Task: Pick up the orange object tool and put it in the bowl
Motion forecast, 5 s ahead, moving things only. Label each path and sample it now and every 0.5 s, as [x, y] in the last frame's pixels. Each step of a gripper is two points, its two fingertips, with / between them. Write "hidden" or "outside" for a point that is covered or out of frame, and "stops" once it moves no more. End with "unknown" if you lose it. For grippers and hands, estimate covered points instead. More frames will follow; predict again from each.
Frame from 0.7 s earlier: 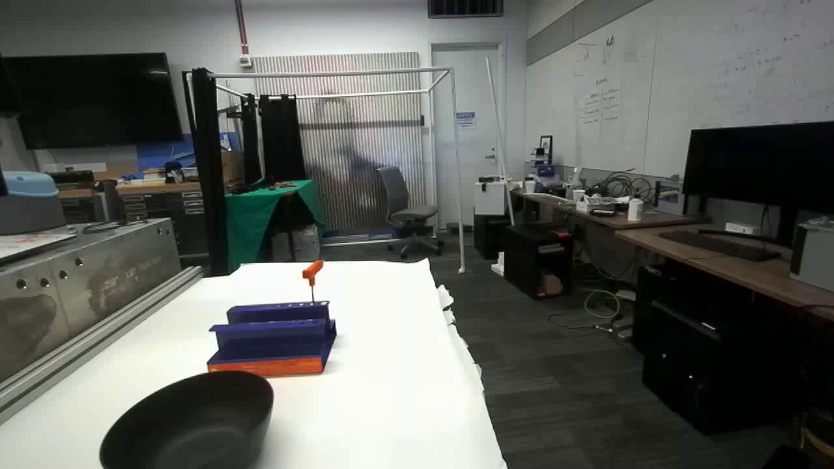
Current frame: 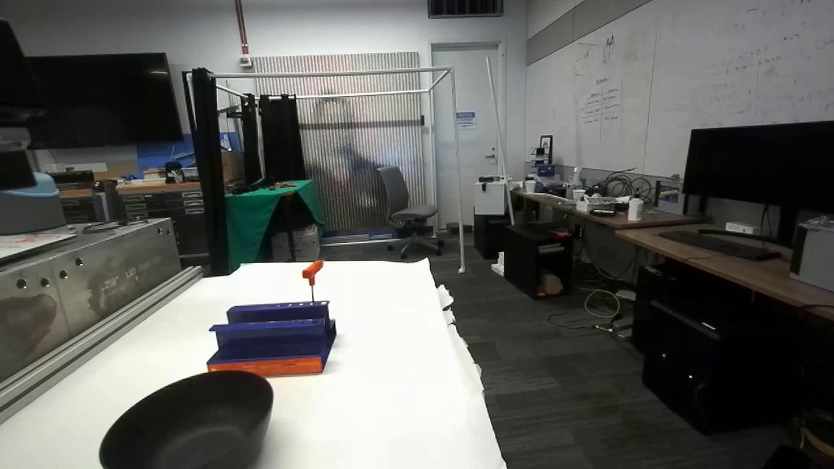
orange T-handle hex key: [313, 296] [313, 296] [313, 296] [313, 296] [313, 296] [313, 296] [311, 296] [311, 294] [279, 239] [242, 255] [206, 301]
gripper: [15, 187]/outside [144, 213]/[88, 222] [236, 227]/[195, 231] [258, 224]/[220, 227] [294, 250]/[258, 252] [317, 264]/[282, 267] [317, 275]/[297, 276] [315, 275]/[306, 276] [288, 211]/[279, 213] [247, 195]/[238, 197] [227, 269]/[219, 268]

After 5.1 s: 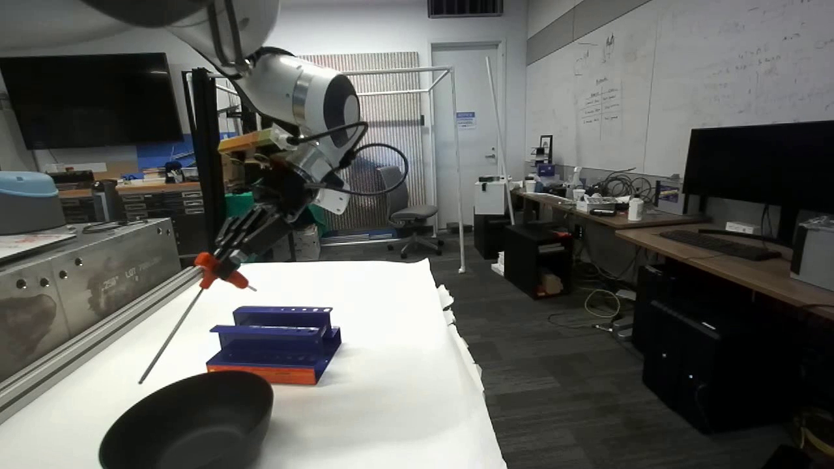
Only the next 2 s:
orange T-handle hex key: [197, 313] [213, 349] [257, 392] [249, 401] [242, 409]
gripper: [219, 279]/[211, 278] [233, 316]/[225, 314] [266, 359]/[257, 358] [283, 379]/[260, 381] [298, 332]/[255, 334]

